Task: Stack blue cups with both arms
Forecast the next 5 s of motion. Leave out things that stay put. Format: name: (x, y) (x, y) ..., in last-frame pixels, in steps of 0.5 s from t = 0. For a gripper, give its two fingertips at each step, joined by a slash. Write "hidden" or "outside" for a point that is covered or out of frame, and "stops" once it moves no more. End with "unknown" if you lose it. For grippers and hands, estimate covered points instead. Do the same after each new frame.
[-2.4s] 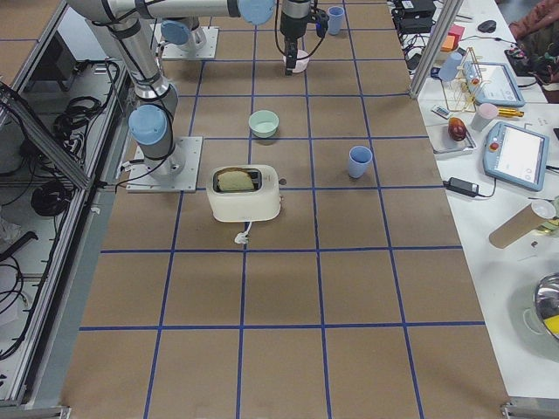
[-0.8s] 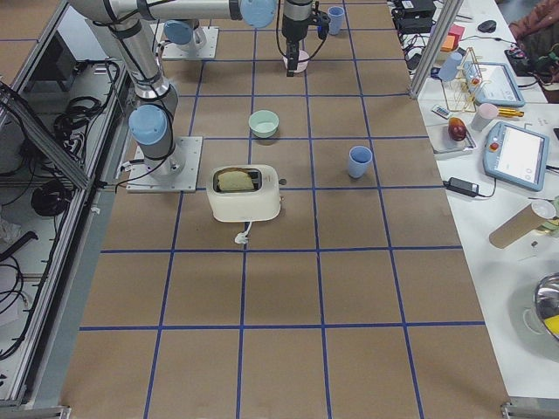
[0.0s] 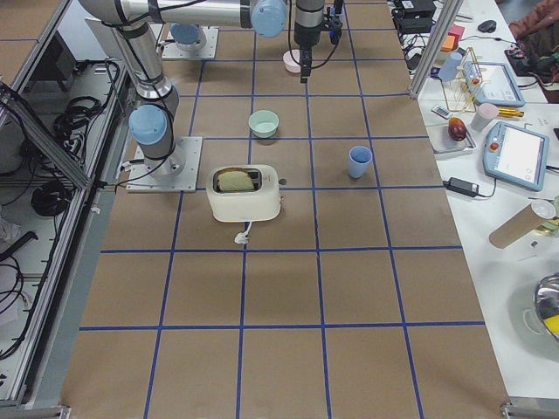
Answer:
blue cup: (360, 161) (360, 161) (360, 161) (360, 161) (360, 161) (359, 161) (357, 161) (355, 160) (349, 141) (347, 126) (347, 123)
blue cup: (335, 20) hidden (335, 20) (337, 19) (339, 24) (342, 38) (347, 51) (352, 63) hidden hidden hidden
robot's left gripper: (335, 7)/(335, 18) (336, 14)/(336, 26) (335, 19)/(335, 24) (336, 18)/(336, 19) (340, 21)/(340, 22) (341, 36)/(342, 37) (340, 48)/(340, 49) (356, 60)/(356, 60) (361, 70)/(362, 70) (362, 77)/(363, 77) (362, 79)/(363, 80)
robot's right gripper: (301, 63)/(302, 82) (316, 79)/(316, 97) (348, 110)/(353, 129) (375, 135)/(383, 154) (370, 147)/(378, 166) (361, 151)/(369, 171) (357, 157)/(363, 173) (358, 165)/(359, 167) (353, 148)/(353, 149) (349, 130)/(350, 131) (349, 126)/(349, 127)

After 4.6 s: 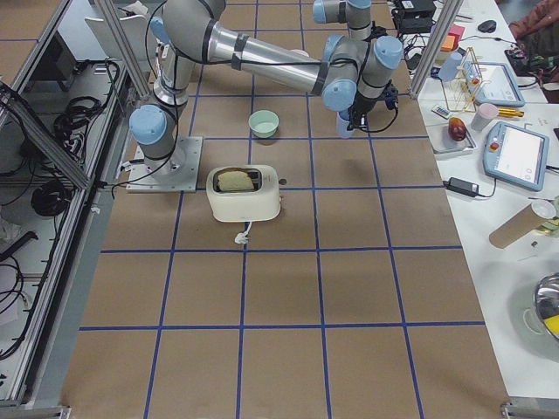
blue cup: (347, 124) (347, 122) (347, 121) (354, 97) (359, 79) (362, 68) (365, 60) (366, 66) stops
robot's left gripper: (363, 77)/(363, 78) (362, 77)/(364, 81) (363, 53)/(370, 62) (341, 4)/(347, 15) outside outside outside stops
robot's right gripper: (349, 128)/(349, 129) (349, 126)/(349, 127) (350, 124)/(350, 125) (355, 101)/(355, 102) (359, 77)/(359, 78) (359, 66)/(358, 66) (362, 65)/(361, 66) (363, 69)/(363, 69) stops

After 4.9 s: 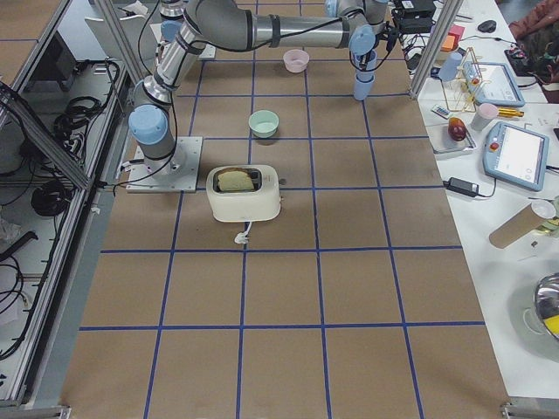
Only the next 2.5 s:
robot's right gripper: (363, 70)/(363, 71) (363, 68)/(361, 75) (366, 60)/(362, 75) (352, 61)/(351, 77) (324, 65)/(324, 81) (306, 62)/(306, 79)

